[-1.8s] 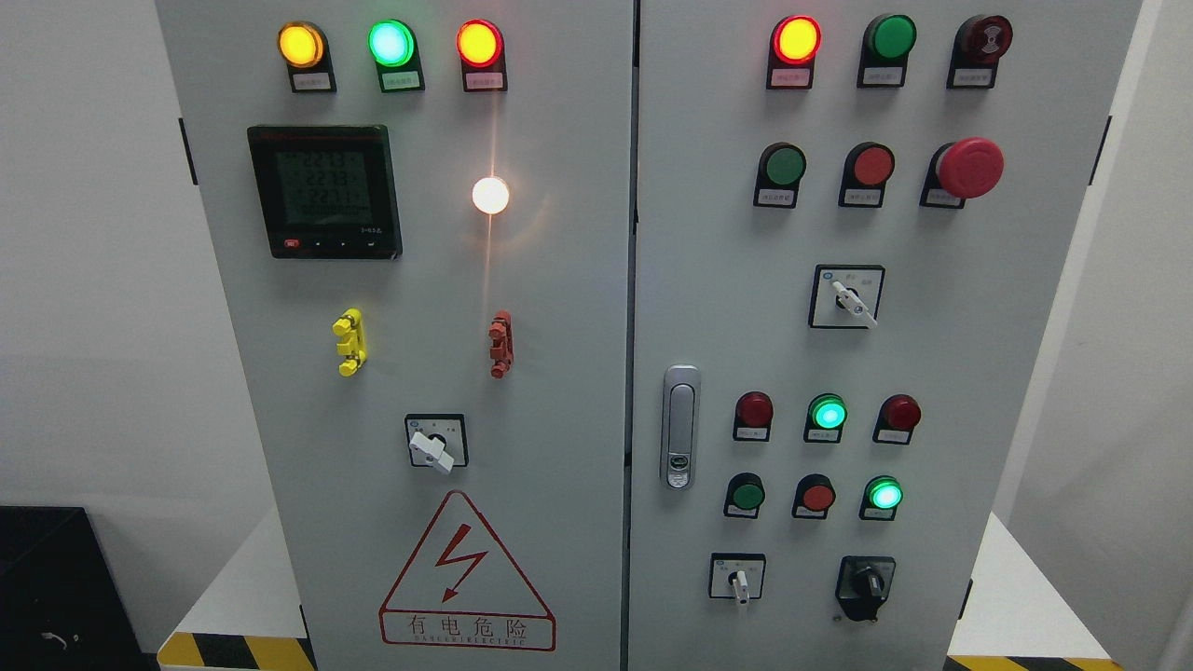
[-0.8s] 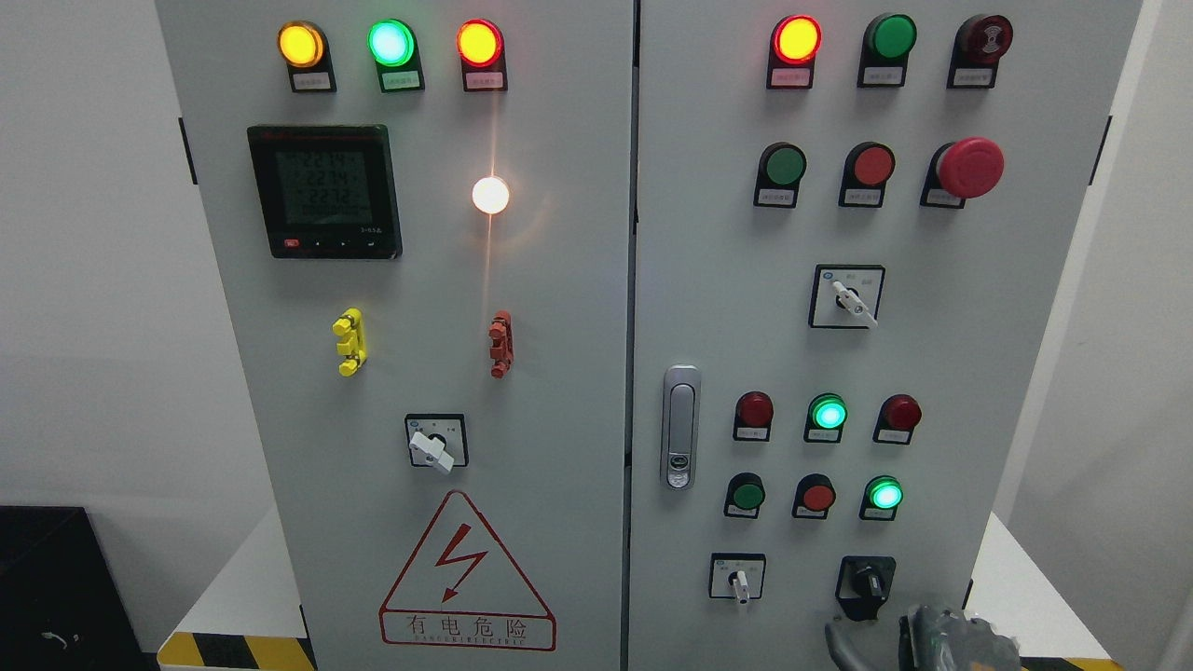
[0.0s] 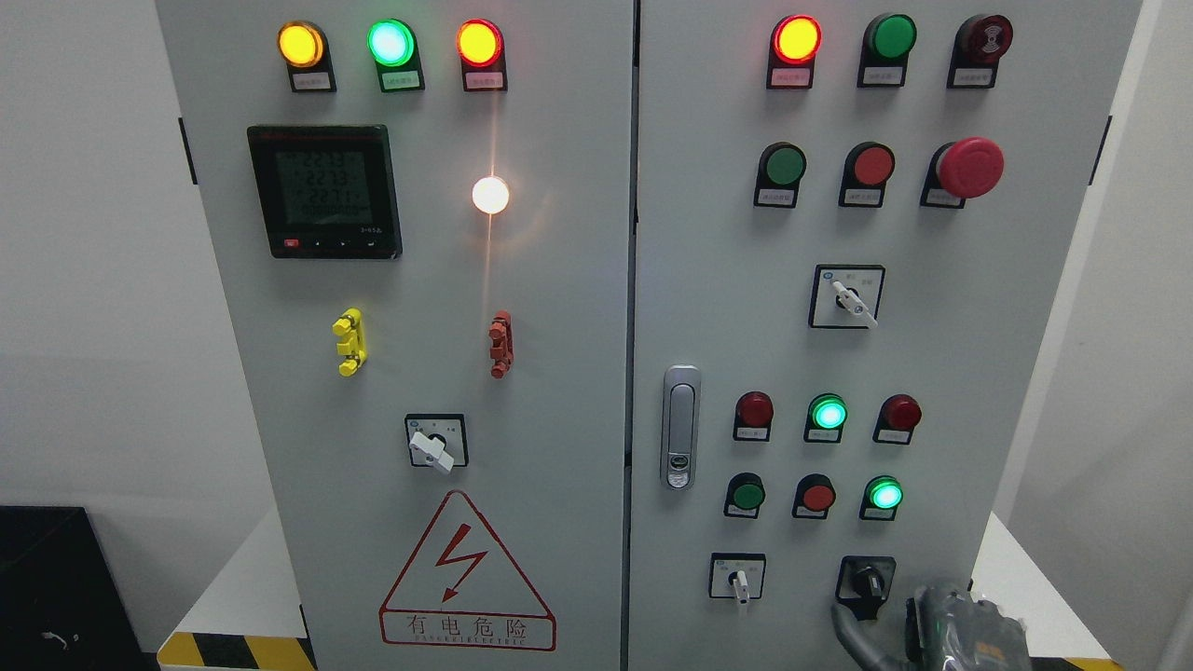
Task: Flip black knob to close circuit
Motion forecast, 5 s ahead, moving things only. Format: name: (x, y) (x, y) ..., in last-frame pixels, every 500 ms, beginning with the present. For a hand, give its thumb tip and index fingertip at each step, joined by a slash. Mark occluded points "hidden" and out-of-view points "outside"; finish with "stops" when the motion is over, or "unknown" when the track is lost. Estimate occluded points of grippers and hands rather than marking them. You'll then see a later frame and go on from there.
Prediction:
right robot hand: (837, 604)/(913, 600) (843, 602)/(919, 596) (848, 600)/(926, 595) (848, 602)/(926, 596) (853, 604)/(934, 597) (859, 606)/(940, 598) (867, 609)/(946, 598) (872, 609)/(949, 596) (875, 608)/(952, 593) (870, 606)/(947, 594) (862, 604)/(939, 595)

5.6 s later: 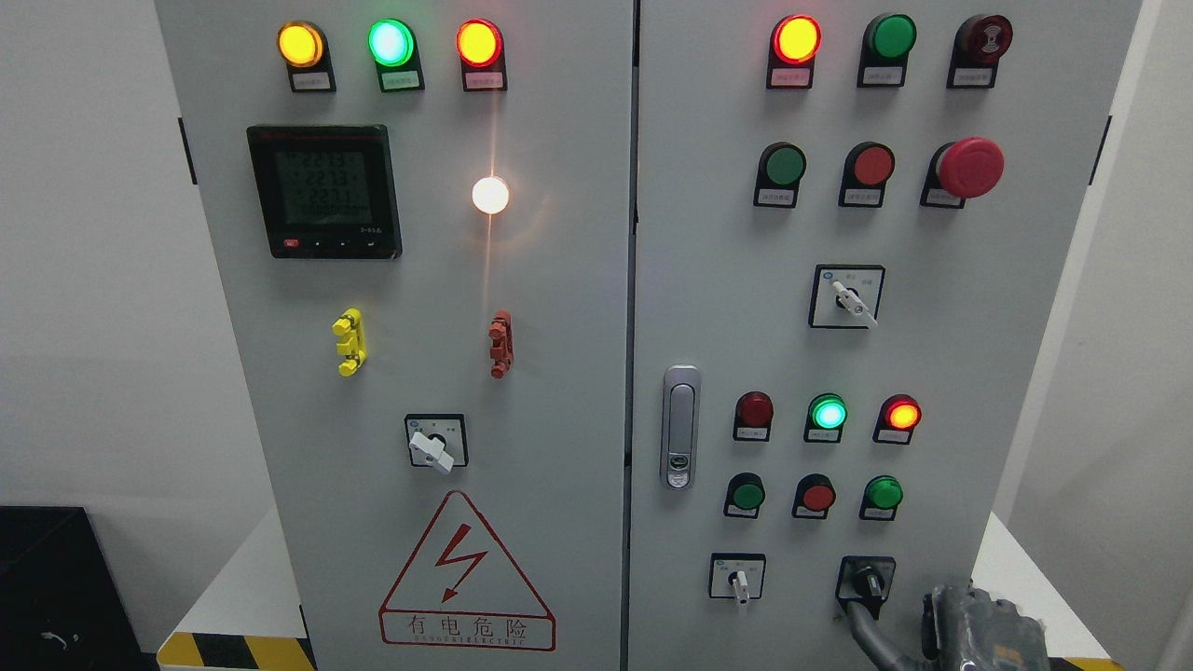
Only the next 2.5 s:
right robot hand: (852, 602)/(930, 596) (850, 626)/(927, 619) (848, 650)/(925, 641) outside outside outside

